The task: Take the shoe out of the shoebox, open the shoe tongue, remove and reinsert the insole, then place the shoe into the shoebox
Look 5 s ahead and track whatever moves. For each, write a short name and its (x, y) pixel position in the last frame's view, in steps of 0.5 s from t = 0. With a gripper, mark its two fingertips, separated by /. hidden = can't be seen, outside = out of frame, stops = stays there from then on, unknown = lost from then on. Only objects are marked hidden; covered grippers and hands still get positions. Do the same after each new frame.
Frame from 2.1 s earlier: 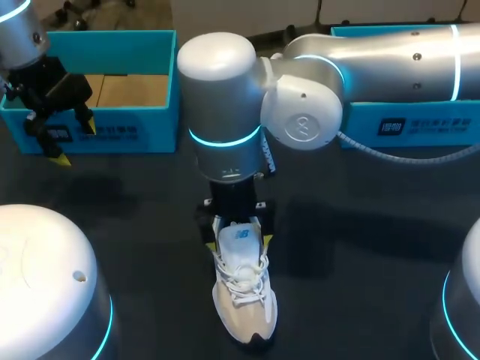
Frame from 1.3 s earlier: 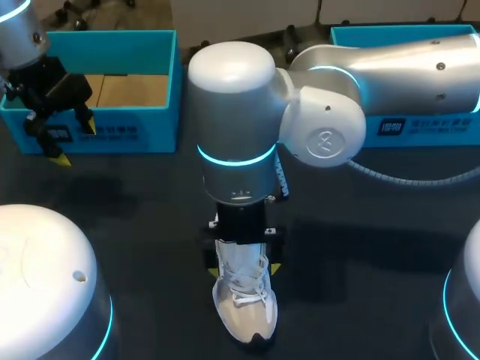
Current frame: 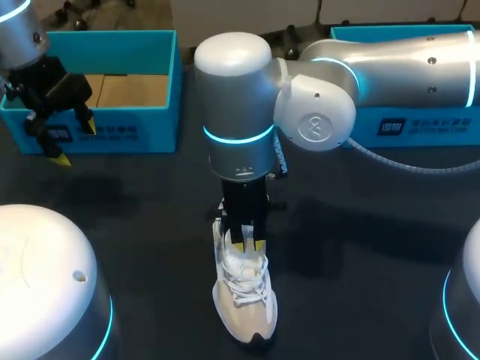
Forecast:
white sneaker: (244, 272) (244, 272) (244, 272) (244, 272) (244, 272) (244, 272) (244, 272) (244, 272) (243, 271) (240, 269) (245, 260)
robot's right gripper: (244, 251)/(254, 249) (236, 247)/(247, 245) (241, 221)/(253, 216) (238, 214)/(258, 188) (246, 222)/(249, 185) (247, 216)/(235, 181) (238, 215)/(228, 182) (235, 221)/(227, 188) (234, 223)/(228, 191) (235, 218)/(233, 201) (236, 206)/(236, 200)

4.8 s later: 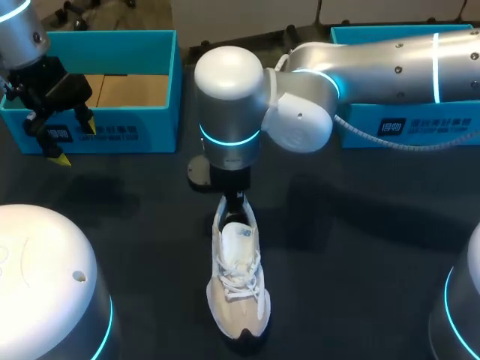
white sneaker: (239, 268) (255, 247) (263, 227) (287, 186) (347, 120) (353, 121) (409, 61) (417, 52) (426, 42) (428, 22) (428, 14)
robot's right gripper: (234, 211)/(234, 205) (251, 187)/(250, 181) (262, 168)/(261, 162) (285, 124)/(284, 117) (330, 66)/(329, 60) (341, 69)/(340, 64) (381, 11)/(379, 6) (383, 7)/(381, 2) (405, 3)/outside outside outside

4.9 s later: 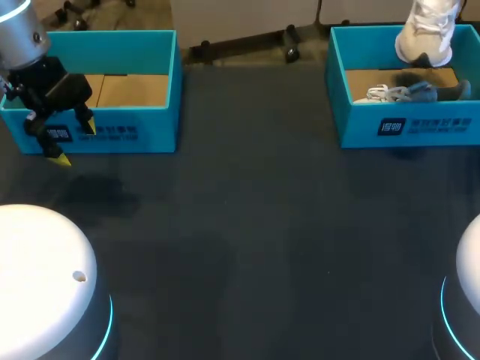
white sneaker: (432, 13) (414, 18) (404, 19) (403, 26) (403, 32) (406, 43) (411, 50) (414, 49) (418, 51) (419, 57) (419, 49)
robot's right gripper: outside outside (457, 1)/outside (466, 16)/(472, 14) (461, 21)/(468, 19) (465, 34)/(472, 33) (469, 47)/(476, 45) (472, 40)/(478, 38) (478, 43)/outside (478, 49)/outside (478, 40)/outside

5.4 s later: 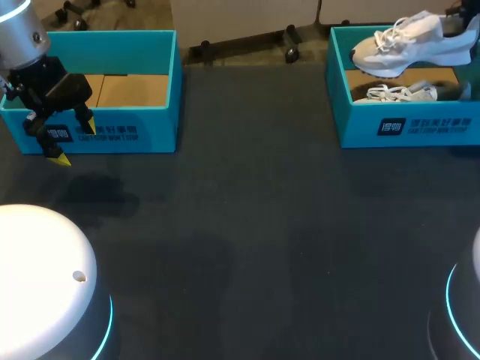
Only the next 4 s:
white sneaker: (418, 45) (413, 51) (411, 57) (409, 62) (406, 66) (404, 70) stops
robot's right gripper: (474, 38)/outside (468, 46)/(474, 44) (467, 53)/(473, 52) (461, 61)/(467, 60) (458, 67)/(464, 66) (454, 73)/(460, 72) (452, 78)/(457, 77) (441, 73)/(468, 71) (440, 55)/(475, 54)

